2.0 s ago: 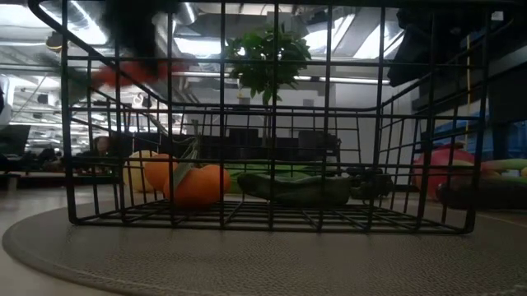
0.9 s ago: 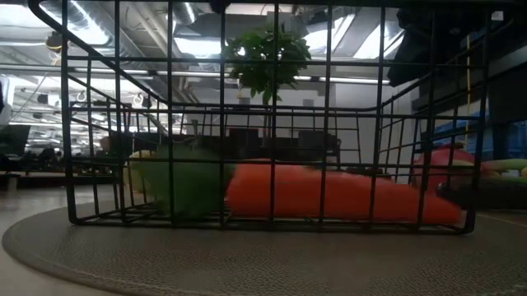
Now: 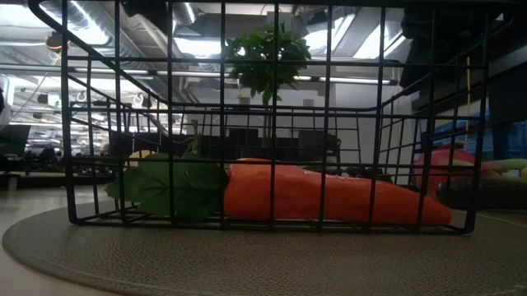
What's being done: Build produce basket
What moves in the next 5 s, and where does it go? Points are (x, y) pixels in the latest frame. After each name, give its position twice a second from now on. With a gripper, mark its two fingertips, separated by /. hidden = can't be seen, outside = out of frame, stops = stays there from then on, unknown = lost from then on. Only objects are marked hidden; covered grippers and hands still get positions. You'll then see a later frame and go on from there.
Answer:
pink dragon fruit: (455, 171) (455, 171) (455, 171) (455, 171) (455, 171) (454, 172) (436, 162) (405, 97) (318, 38) (290, 12) (305, 41)
robot's left gripper: (170, 33)/(170, 27) (154, 30)/(154, 24) (153, 37)/(152, 30) (153, 40)/(153, 33) stops
robot's right gripper: (386, 91)/(388, 96) (396, 98)/(399, 104) (449, 129)/(458, 132) (468, 151)/(477, 151) (474, 166)/(484, 164) (467, 173)/(477, 171) (462, 170)/(462, 170) (386, 88)/(386, 88) (343, 19)/(343, 19) outside outside

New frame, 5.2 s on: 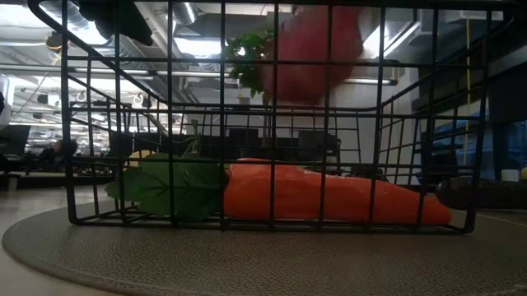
pink dragon fruit: (311, 53) (389, 138) stops
robot's right gripper: outside outside (328, 10)/(331, 15) (356, 60)/(363, 62) (354, 132)/(363, 134) (346, 153)/(354, 156) (331, 153)/(340, 158) (305, 121)/(312, 124) (338, 134)/(346, 135) (339, 139)/(353, 142) (339, 155)/(356, 157)

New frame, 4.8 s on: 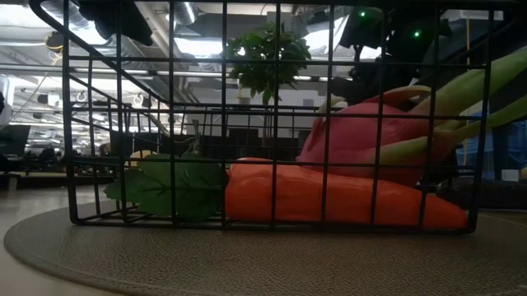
bunch of dark grapes: hidden hidden hidden (336, 90) (324, 79) (304, 59) (284, 39) (266, 63) (248, 116) (235, 158) (235, 158)
robot's right gripper: (337, 141)/(354, 144) (342, 179)/(359, 178) (343, 182)/(354, 181) (339, 171)/(339, 171) (298, 105)/(299, 105) (301, 33)/(301, 33) (283, 0)/(283, 1) (278, 10)/(278, 13) outside/(271, 10) outside/(269, 12) (309, 37)/(307, 47)

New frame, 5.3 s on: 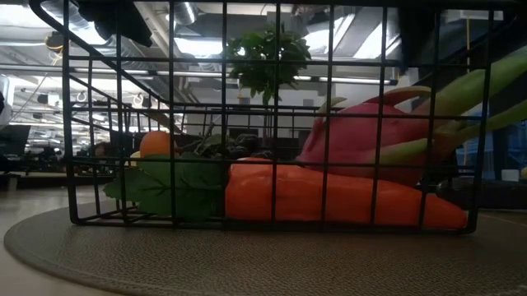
orange carrot with green leaves: (285, 193) (285, 193) (285, 193) (285, 193) (285, 193) (285, 193) (280, 193) (273, 193) stops
dark purple eggplant: (487, 195) (487, 195) (487, 195) (487, 195) (485, 196) (483, 197) (480, 198) stops
black wire basket: (274, 119) (274, 119) (274, 119) (274, 119) (274, 119) (274, 119) (270, 119) (263, 118) stops
robot's right gripper: (388, 79)/(386, 81) (464, 81)/(461, 80) (488, 141)/(492, 141) (471, 188)/(474, 187) (443, 179)/(446, 181) (410, 162)/(409, 166) (424, 180)/(420, 181) (412, 168)/(407, 171) (416, 78)/(396, 89) (413, 103)/(402, 111) (430, 177)/(421, 178)

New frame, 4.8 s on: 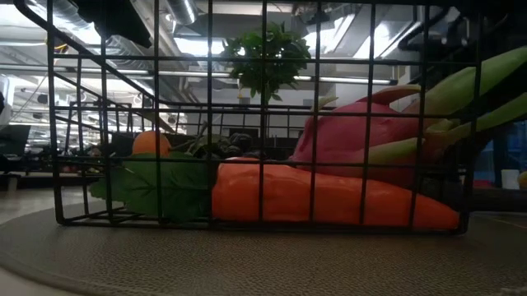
dark purple eggplant: (476, 198) (476, 198) (473, 197) (433, 149) (367, 72) (304, 19) (275, 42) (274, 79) (272, 115) (270, 145) (270, 145)
robot's right gripper: (433, 166)/(420, 169) (424, 183)/(416, 185) (415, 209)/(411, 203) (405, 177)/(405, 174) (336, 84)/(339, 83) (282, 16)/(281, 22) (267, 49)/(267, 53) (267, 49)/(266, 54) (267, 48)/(266, 54) (268, 49)/(267, 55) (314, 60)/(317, 66)

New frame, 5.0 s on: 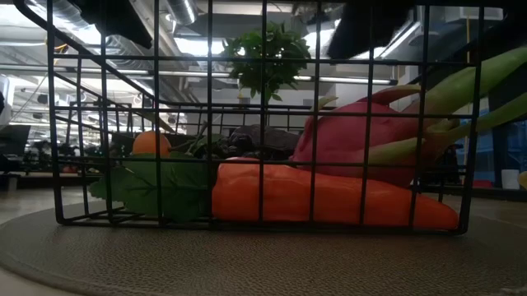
yellow fruit: (525, 180) (525, 180) (525, 180) (525, 180) (525, 180) (525, 180) (525, 180) (525, 181) (525, 184) (523, 177) (514, 131)
robot's right gripper: (314, 60)/(317, 66) (387, 72)/(391, 79) (385, 71)/(389, 77) (415, 78)/(419, 87) (426, 98)/(436, 106) (464, 130)/(478, 133) (462, 141)/(478, 144) (501, 149)/(524, 151) (516, 181)/outside (525, 180)/outside (523, 137)/(523, 136)

